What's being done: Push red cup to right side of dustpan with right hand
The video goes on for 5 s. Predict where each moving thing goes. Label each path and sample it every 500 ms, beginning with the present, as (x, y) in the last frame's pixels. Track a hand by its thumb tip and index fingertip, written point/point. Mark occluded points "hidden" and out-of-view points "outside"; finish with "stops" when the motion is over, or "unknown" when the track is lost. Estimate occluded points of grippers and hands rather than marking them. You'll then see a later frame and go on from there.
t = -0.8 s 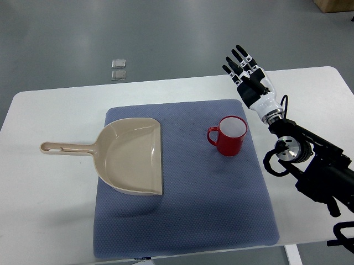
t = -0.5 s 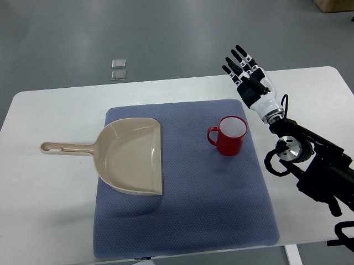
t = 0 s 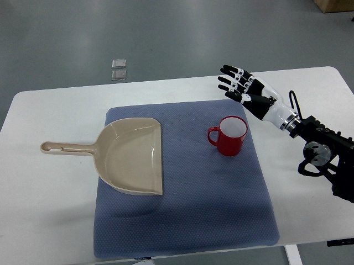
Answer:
red cup: (230, 136) (230, 136) (230, 136) (230, 136) (228, 136) (224, 138) (207, 142) (193, 146) (182, 151) (177, 152) (178, 153)
right robot hand: (240, 99)/(222, 67) (242, 128)/(231, 97) (240, 138)/(232, 108) (234, 142)/(227, 112) (225, 144)/(219, 113) (214, 145)/(210, 114) (196, 151)/(191, 119) (183, 153)/(178, 121) (171, 159)/(167, 127) (166, 159)/(161, 126) (172, 143)/(170, 111)

